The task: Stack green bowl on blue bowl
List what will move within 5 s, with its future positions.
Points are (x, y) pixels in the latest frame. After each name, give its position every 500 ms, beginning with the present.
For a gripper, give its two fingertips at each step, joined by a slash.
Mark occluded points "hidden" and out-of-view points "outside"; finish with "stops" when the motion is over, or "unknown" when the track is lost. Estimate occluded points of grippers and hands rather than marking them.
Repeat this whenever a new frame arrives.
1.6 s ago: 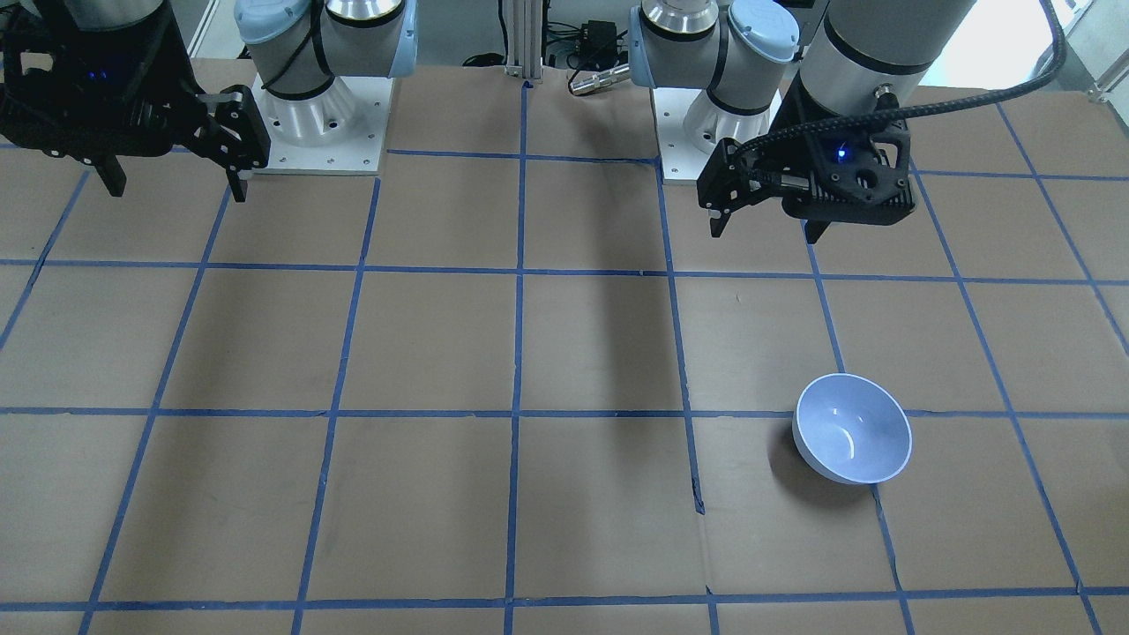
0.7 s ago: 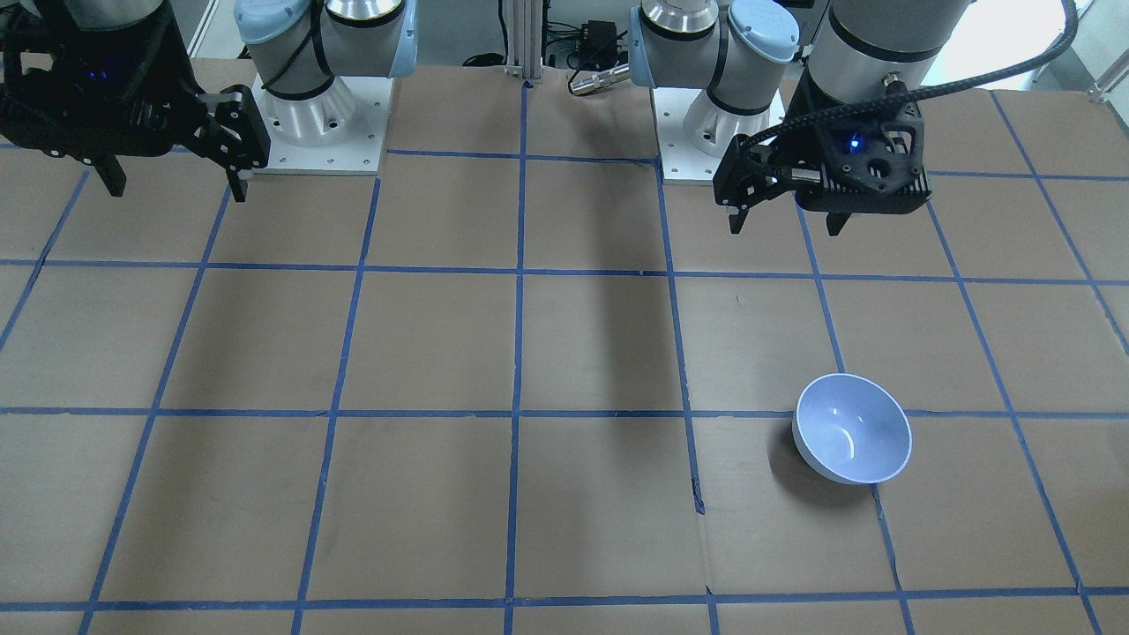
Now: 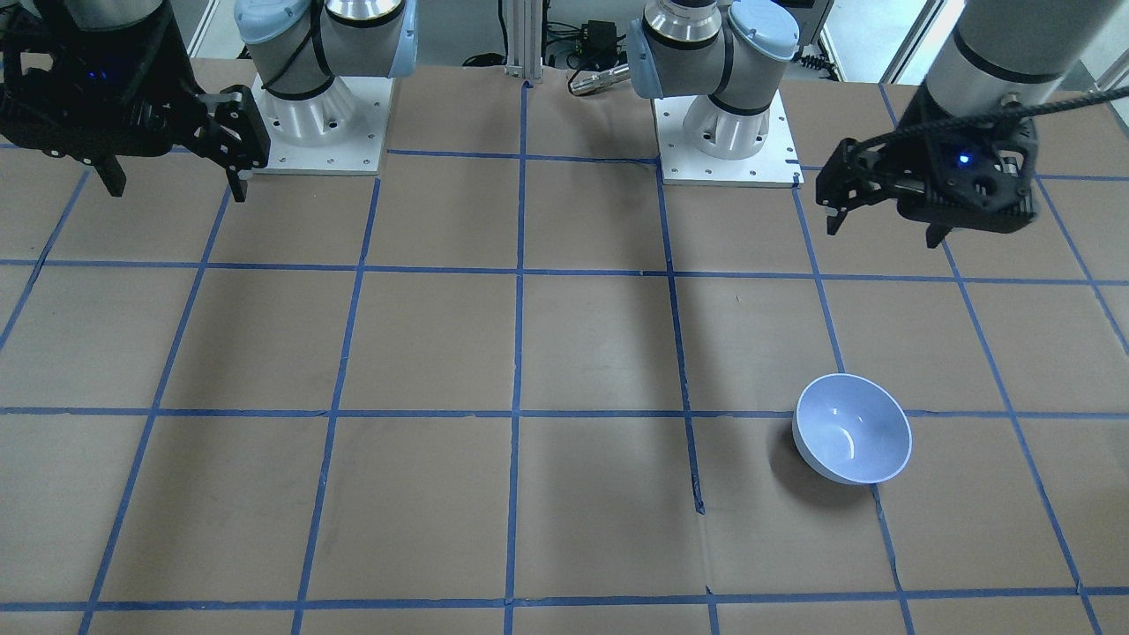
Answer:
robot's left gripper: (922, 243)/(831, 231) (1039, 278)/(957, 253) (1117, 325)/(1041, 286) outside/(1125, 316) outside outside outside outside outside outside outside

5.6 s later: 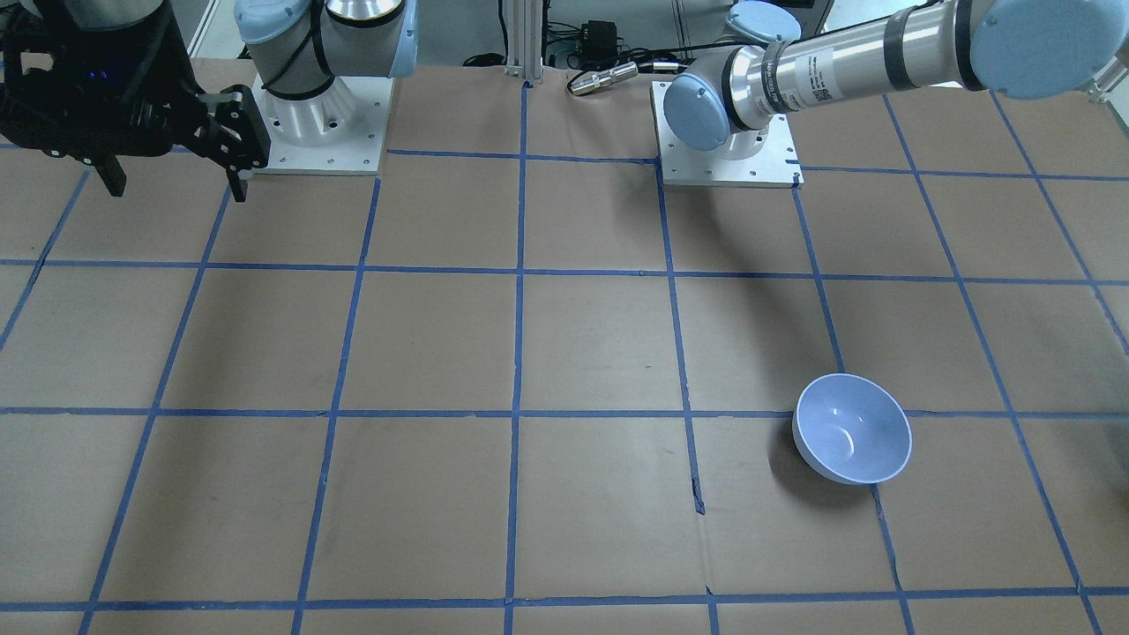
green bowl: hidden hidden (1127, 476) (1075, 467) (996, 446) (946, 422) (896, 398) (879, 408) (863, 419) stops
robot's left gripper: outside outside outside (1068, 416)/(1067, 412) (928, 380)/(927, 377) (884, 352)/(883, 349) (873, 346)/(872, 343) (871, 348)/(871, 345) (880, 366)/(869, 328) (900, 365)/(856, 304) (859, 324)/(789, 272)

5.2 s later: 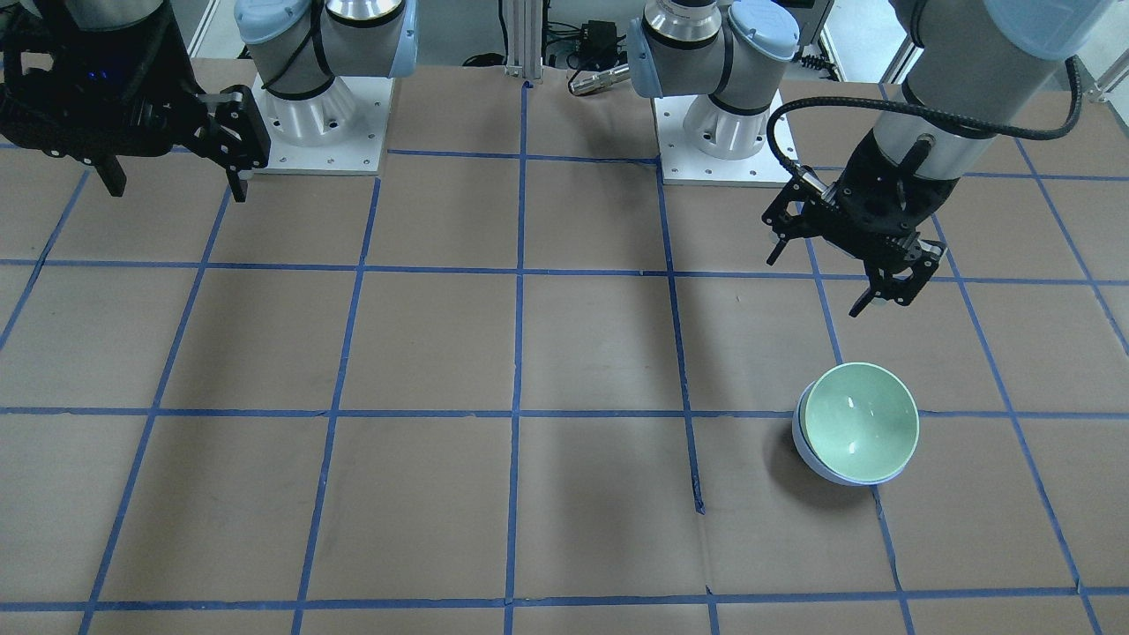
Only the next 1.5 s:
robot's left gripper: (848, 312)/(774, 264) (811, 280)/(730, 249) (805, 240)/(722, 228) (802, 226)/(719, 218)

